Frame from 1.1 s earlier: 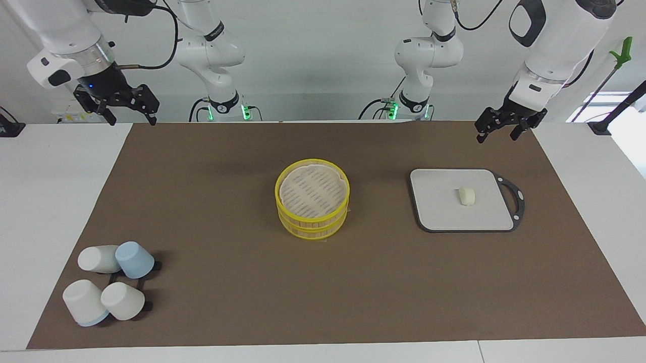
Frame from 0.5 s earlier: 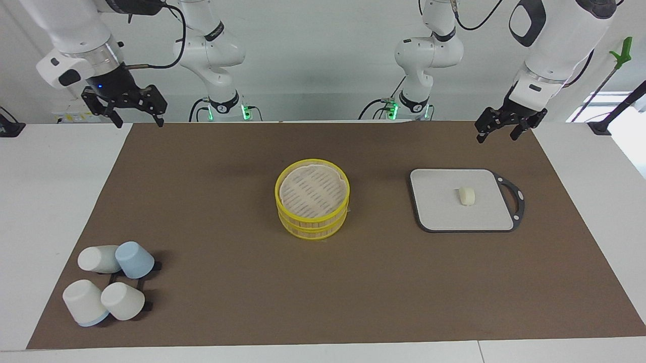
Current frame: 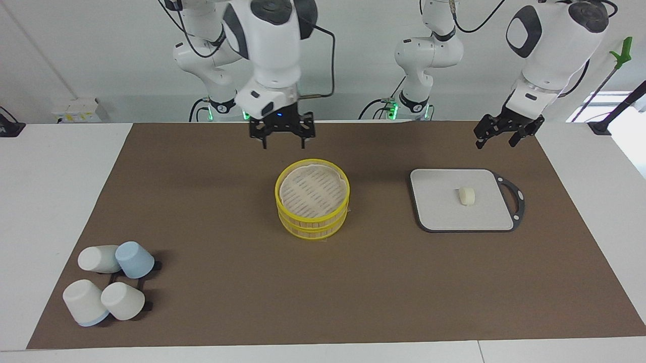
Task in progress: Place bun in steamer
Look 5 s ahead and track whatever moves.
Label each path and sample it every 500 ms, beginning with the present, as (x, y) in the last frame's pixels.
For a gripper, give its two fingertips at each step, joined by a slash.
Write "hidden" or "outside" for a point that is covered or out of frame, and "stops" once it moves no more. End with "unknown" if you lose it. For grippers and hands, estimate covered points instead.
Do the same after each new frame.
yellow-rimmed steamer lid: (313, 194) (313, 194) (313, 194) (313, 194) (311, 191) (294, 188) (242, 204) (205, 214) (202, 216) (202, 216) (243, 210)
small white bun: (466, 196) (466, 196) (466, 196) (467, 196) (471, 195) (470, 186) (406, 179) (336, 188) (322, 197) stops
robot's left gripper: (481, 146)/(511, 143) (462, 177)/(489, 177) (454, 197)/(480, 198) (459, 199)/(474, 201) (467, 200)/(471, 200) (474, 187)/(478, 187) (398, 183)/(402, 182) (327, 190)/(331, 189) (316, 202)/(324, 200) (316, 199)/(341, 192) (411, 179)/(438, 169)
robot's right gripper: (260, 146)/(295, 146) (332, 170)/(363, 169) (339, 181)/(366, 180) (341, 180)/(352, 179) (341, 181)/(345, 181) (331, 176)/(334, 176) (273, 196)/(276, 196) (244, 201)/(247, 200) (241, 202)/(244, 201) (241, 202)/(244, 201) (272, 198)/(275, 198)

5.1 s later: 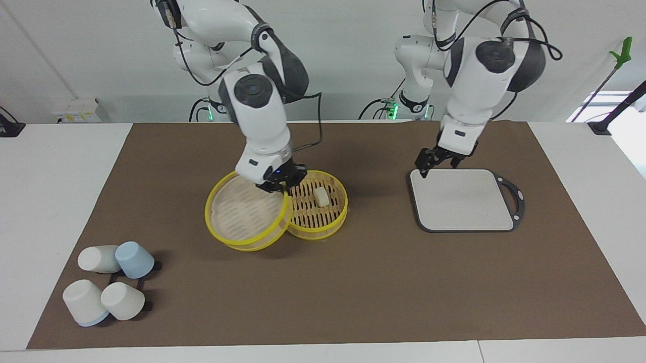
yellow-rimmed steamer lid: (248, 210) (316, 183) (309, 191) stops
robot's left gripper: (425, 176)/(453, 167) (486, 161)/(516, 155) (485, 150)/(516, 145) (485, 149)/(516, 144) stops
robot's right gripper: (285, 195)/(289, 194) (349, 174)/(352, 173) (342, 182)/(345, 181) (344, 185)/(347, 184) (344, 186)/(348, 185) (335, 185)/(356, 181) (315, 186)/(339, 183) (225, 167)/(260, 170) (189, 145)/(225, 146) (164, 135)/(201, 137) (148, 127)/(184, 131)

